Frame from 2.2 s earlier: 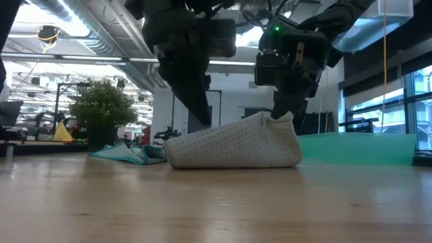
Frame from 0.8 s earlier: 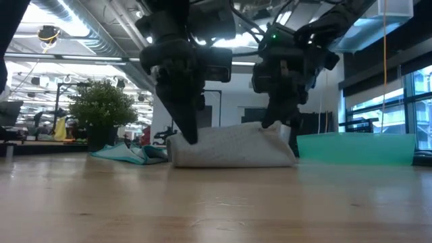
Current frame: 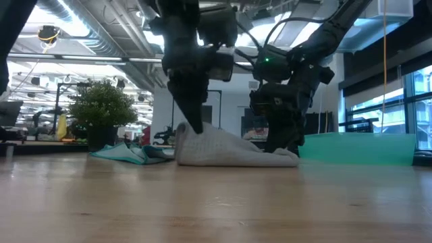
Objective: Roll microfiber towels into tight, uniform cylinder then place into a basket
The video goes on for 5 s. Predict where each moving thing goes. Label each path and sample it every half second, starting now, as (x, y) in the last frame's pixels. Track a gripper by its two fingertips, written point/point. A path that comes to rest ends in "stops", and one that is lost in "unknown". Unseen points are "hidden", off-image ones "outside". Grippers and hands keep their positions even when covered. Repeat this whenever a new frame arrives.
beige waffle-weave microfiber towel: (231, 150) (233, 151) (236, 153) (238, 155) stops
robot's left gripper: (198, 132)/(198, 132) (205, 137)/(205, 137) (203, 156)/(203, 156) (200, 156)/(200, 156) (201, 156)/(201, 156) (201, 156)/(201, 156) (202, 138)/(201, 139) (208, 140)/(207, 139) (199, 159)/(198, 159) stops
robot's right gripper: (269, 159)/(270, 160) (270, 160)/(270, 160) (272, 158)/(273, 160) (271, 122)/(272, 127) (271, 134)/(271, 137) (272, 162)/(273, 163) (274, 163)/(274, 164) (273, 163)/(274, 164) (268, 129)/(267, 131) (287, 142)/(283, 142) (288, 156)/(279, 153)

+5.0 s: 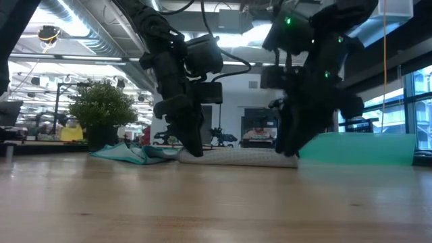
beige waffle-weave microfiber towel: (238, 157) (239, 156) (240, 155) (242, 148) (235, 150) (236, 147) (228, 149) (219, 155) (213, 156) (210, 155) (207, 153)
robot's left gripper: (200, 159)/(199, 159) (200, 159)/(198, 159) (195, 161)/(193, 161) (195, 162)/(192, 162) (199, 161)/(196, 161) (184, 164)/(182, 164) (180, 165)/(180, 165) (176, 164)/(176, 164) (180, 165)/(180, 165) (174, 133)/(173, 132) (179, 114)/(178, 111)
robot's right gripper: (288, 156)/(279, 153) (286, 171)/(282, 168) (279, 144)/(279, 145) (265, 125)/(265, 126) (261, 132)/(262, 134) (268, 123)/(269, 125) (261, 130)/(261, 131) (251, 138)/(252, 140) (249, 158)/(250, 159) stops

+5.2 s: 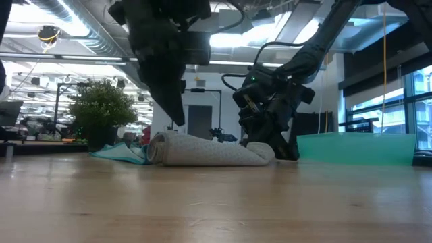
beige waffle-weave microfiber towel: (207, 152) (206, 152) (206, 152) (206, 147) (212, 149) (218, 152) (219, 151) (218, 152) (216, 153) stops
robot's left gripper: (181, 124)/(180, 121) (184, 135)/(184, 133) (178, 151)/(178, 150) (188, 126)/(188, 126) (189, 149)/(189, 149) (185, 160)/(185, 160) (184, 160)/(184, 160) (185, 161)/(185, 161) (176, 157)/(176, 157) stops
robot's right gripper: (248, 160)/(249, 161) (247, 159)/(248, 160) (246, 159)/(247, 160) (247, 159)/(248, 160) (247, 159)/(248, 160) (244, 139)/(247, 145) (246, 101)/(247, 106) (251, 148)/(252, 151) (255, 156)/(256, 157) (255, 154)/(256, 155) (257, 130)/(258, 131)

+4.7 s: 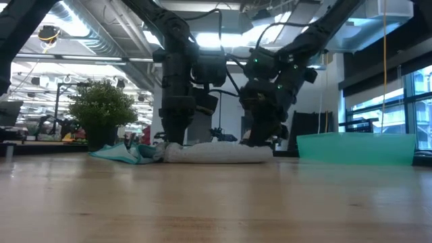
robot's left gripper: (176, 157)/(176, 157) (176, 157)/(176, 157) (177, 157)/(177, 157) (179, 157)/(179, 157) (179, 157)/(179, 157) (180, 157)/(180, 157) (182, 157)/(182, 157) stops
robot's right gripper: (249, 145)/(250, 146) (264, 114)/(265, 114) (266, 84)/(266, 85) (267, 81)/(267, 82) (259, 77)/(258, 78) (255, 94)/(247, 103) (242, 132)/(232, 133) (238, 149)/(227, 149) (239, 162)/(230, 158) (241, 161)/(231, 156) (245, 163)/(235, 157)

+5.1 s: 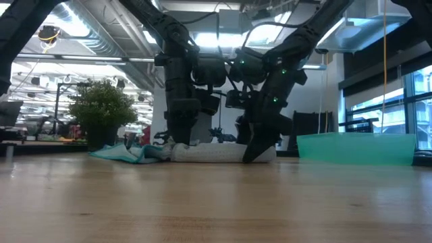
beige waffle-weave microfiber towel: (221, 153) (221, 151) (221, 150) (222, 149) (222, 149) (221, 149) (228, 142) (241, 123) (273, 99) (311, 90) (344, 105)
robot's left gripper: (185, 156)/(185, 156) (185, 156)/(185, 156) (185, 156)/(186, 156) (192, 155)/(193, 155) (192, 155)/(193, 155) (187, 129)/(189, 127) (186, 73)/(187, 70) (189, 66)/(189, 62) (218, 56)/(219, 53) (250, 61)/(251, 58) (266, 61)/(267, 59)
robot's right gripper: (245, 164)/(235, 158) (245, 164)/(239, 161) (244, 163)/(242, 163) (244, 164)/(243, 163) (242, 163)/(241, 163) (243, 163)/(242, 163) (246, 159)/(245, 159) (256, 122)/(255, 122) (286, 95)/(287, 95) (319, 88)/(321, 88) (362, 99)/(365, 98)

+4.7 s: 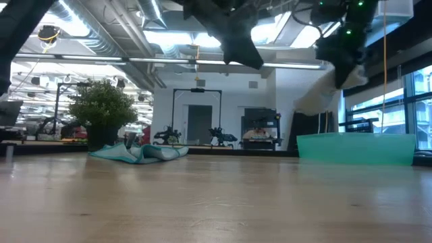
beige waffle-weave microfiber towel: (329, 90) (354, 114) (363, 135) (365, 143) (365, 146) stops
robot's left gripper: (260, 66)/(261, 63) (273, 58)/(274, 55) (278, 58)/(279, 55) (278, 57)/(279, 55) (278, 58)/(279, 55) (275, 61)/(276, 58) stops
robot's right gripper: (338, 88)/(340, 88) (361, 113)/(364, 112) (367, 136)/(370, 136) (371, 147)/(376, 146) (365, 147)/(378, 145) (358, 143)/(376, 140) (319, 127)/(333, 129) (315, 144)/(330, 147) (314, 143)/(328, 146) (316, 143)/(331, 146) (332, 149)/(348, 146)

